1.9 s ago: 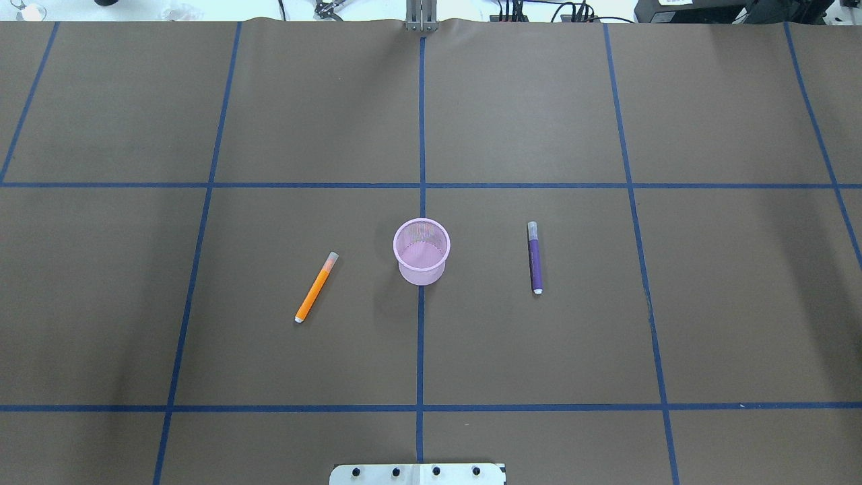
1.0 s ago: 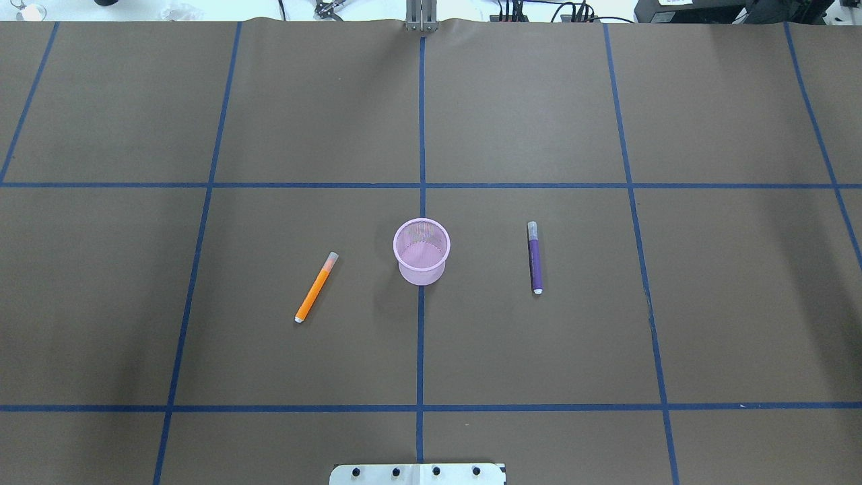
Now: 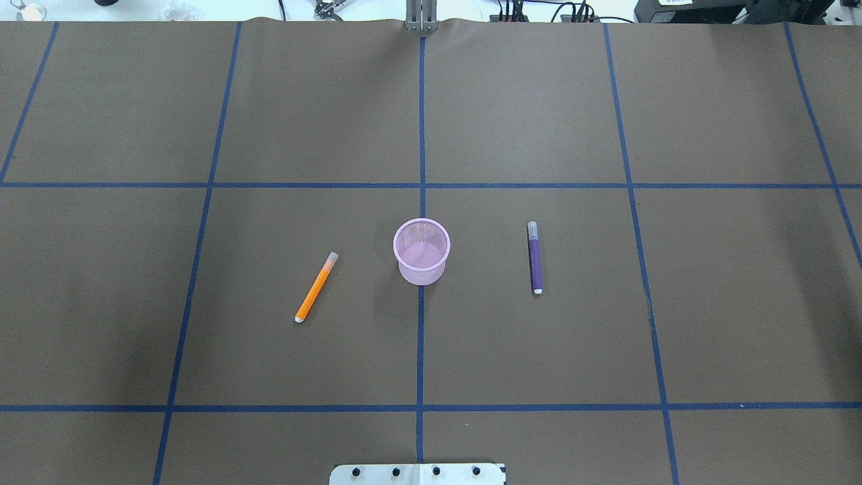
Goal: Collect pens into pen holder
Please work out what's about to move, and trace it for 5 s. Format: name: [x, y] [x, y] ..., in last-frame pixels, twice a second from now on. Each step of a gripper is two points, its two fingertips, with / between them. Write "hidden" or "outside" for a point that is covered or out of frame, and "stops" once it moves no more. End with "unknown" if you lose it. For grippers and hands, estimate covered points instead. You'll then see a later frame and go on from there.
yellow pen: hidden hidden hidden hidden hidden hidden hidden [849, 234] [759, 188] [650, 131] [527, 132]
robot's left gripper: outside outside outside outside outside outside outside outside outside outside outside/[8, 138]
robot's right gripper: outside outside outside outside outside outside outside [854, 233]/outside [758, 139]/[765, 136] [641, 107]/[648, 103] [517, 109]/[524, 106]

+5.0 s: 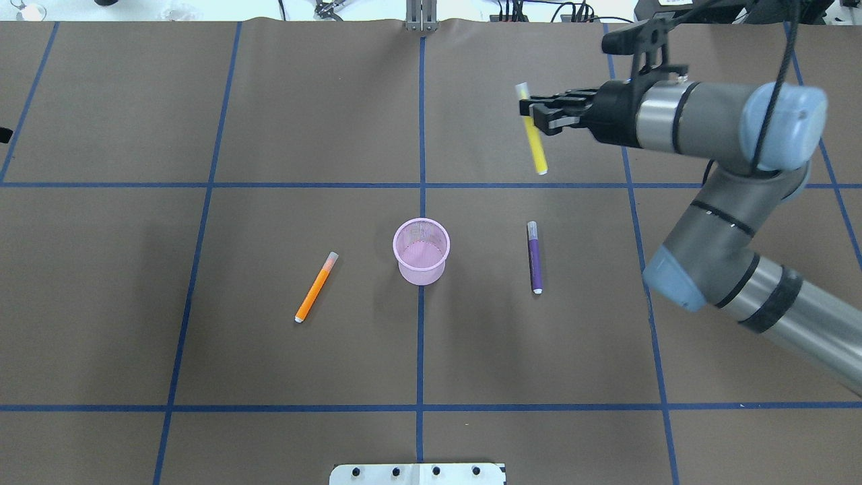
yellow pen: [532, 129] [443, 180] [428, 206] [421, 229] [418, 243] stops
robot's left gripper: outside/[6, 138] outside/[21, 139] outside/[22, 140] outside/[23, 138] outside/[23, 139] outside outside outside outside outside outside
robot's right gripper: [523, 107]/[530, 104] [428, 159]/[436, 156] [410, 199]/[418, 195] [408, 206]/[421, 201] [388, 204]/[439, 186] [424, 165]/[475, 153] [514, 122]/[565, 115] [620, 95]/[671, 81] [689, 99]/[739, 83] [722, 104]/[772, 87] [727, 104]/[778, 87]

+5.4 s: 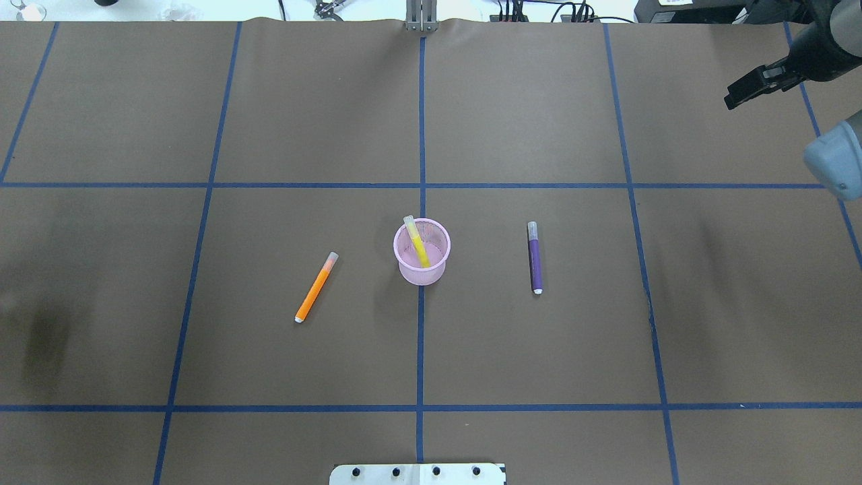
green pen: hidden hidden hidden [84, 206] [144, 158] [276, 135] [377, 156] [419, 182] [440, 208] [431, 225] [423, 240]
robot's left gripper: outside outside outside [56, 216]/[64, 219] [150, 128]/[156, 132] [280, 101]/[287, 106] [399, 120]/[406, 126] [440, 160]/[448, 165] [447, 179]/[454, 185] [437, 180]/[454, 194] [413, 172]/[452, 202]
robot's right gripper: [729, 104]/[779, 87] [729, 104]/[780, 87] [734, 109]/[784, 92] [738, 115]/[789, 98] [742, 119]/[792, 103] [745, 117]/[796, 102] [747, 113]/[799, 98] [747, 111]/[799, 96] [747, 111]/[799, 96] [747, 111]/[799, 95] [743, 105]/[796, 92]

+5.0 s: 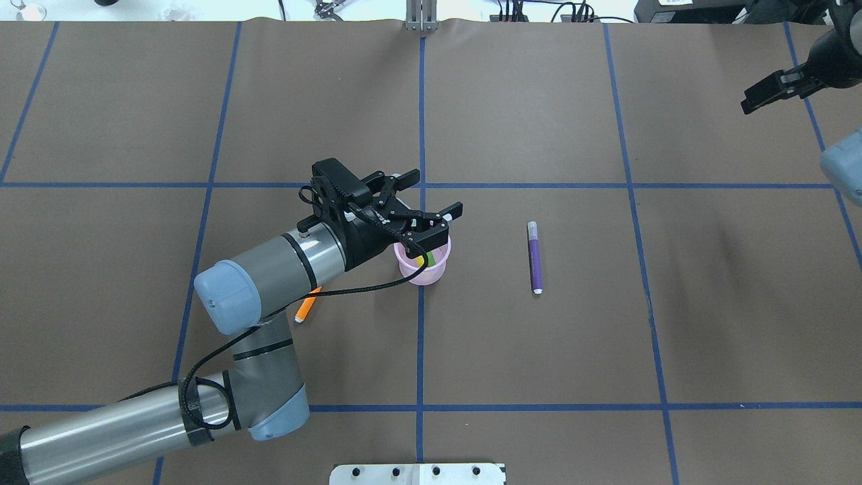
robot's left gripper: [415, 173]/[454, 203] [336, 150]/[378, 175] [195, 134]/[242, 152] [54, 158]/[106, 170] outside/[18, 173] outside stops
robot's right gripper: [744, 106]/[796, 92] [736, 96]/[790, 85] [679, 102]/[733, 99] [602, 144]/[655, 145] [540, 203]/[591, 206] [524, 238]/[572, 240] [526, 253]/[555, 254] [524, 254]/[551, 255] [528, 255]/[550, 256] [529, 255]/[547, 255] [530, 248]/[539, 249]

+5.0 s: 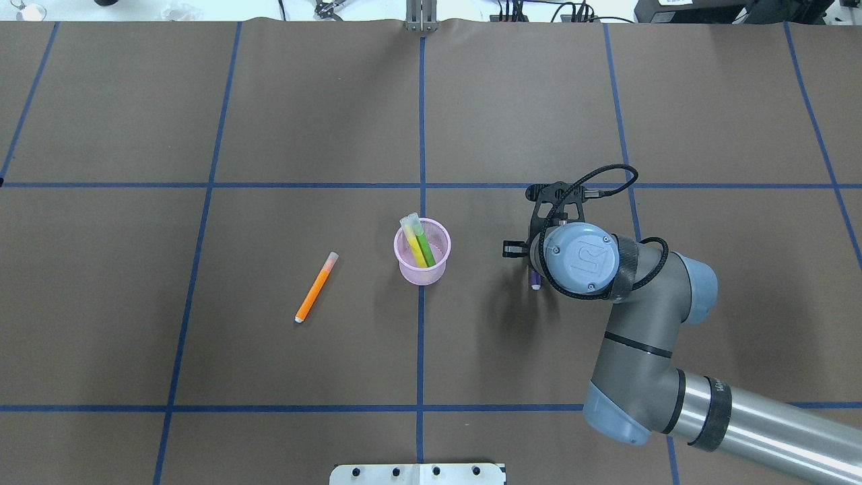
purple pen: [535, 252] [530, 212] [490, 179] [460, 192] [444, 198] [439, 203] hidden [435, 241] stops
robot's left gripper: outside outside outside/[1, 182] outside/[2, 181] outside/[2, 181] outside/[3, 181] outside/[4, 181] outside/[18, 170] [40, 169]/[94, 184] [158, 186]/[205, 202] [227, 202]/[272, 216]
robot's right gripper: [530, 249]/[539, 250] [525, 209]/[534, 209] [482, 172]/[493, 172] [453, 188]/[463, 188] [436, 195]/[446, 195] [432, 201]/[444, 201] [405, 200]/[448, 199] [410, 170]/[466, 172] [480, 124]/[534, 126] [594, 87]/[648, 83] [686, 81]/[736, 71]

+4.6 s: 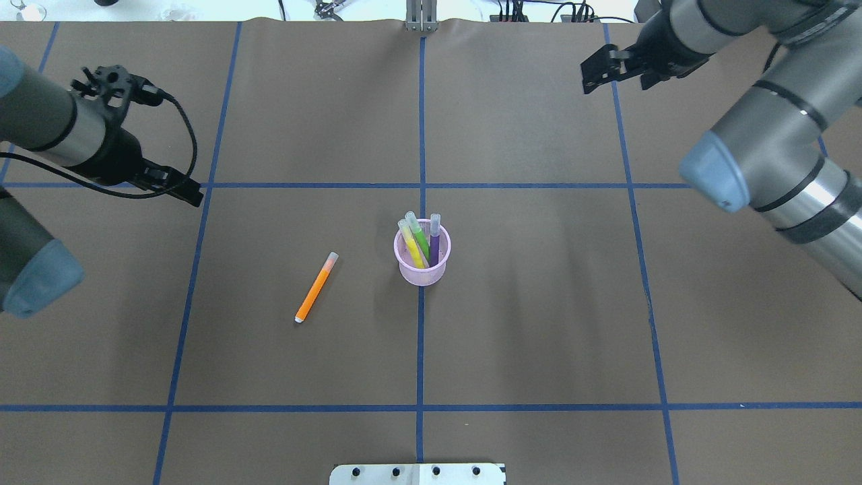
orange pen: [317, 287] [317, 287] [317, 287] [317, 287] [317, 287] [317, 287] [317, 287] [318, 287] [324, 283] [346, 245] [377, 198]
robot's left gripper: [167, 187]/[214, 202] [236, 205]/[281, 219] [286, 223]/[328, 236] [310, 241]/[338, 250] [319, 258]/[343, 266] [319, 263]/[339, 269] [321, 265]/[339, 271] [325, 267]/[337, 271] [331, 266]/[339, 268] [351, 221]/[359, 224] [387, 166]/[395, 169]
robot's right gripper: [608, 86]/[661, 80] [694, 81]/[743, 70] [724, 83]/[772, 70] stops

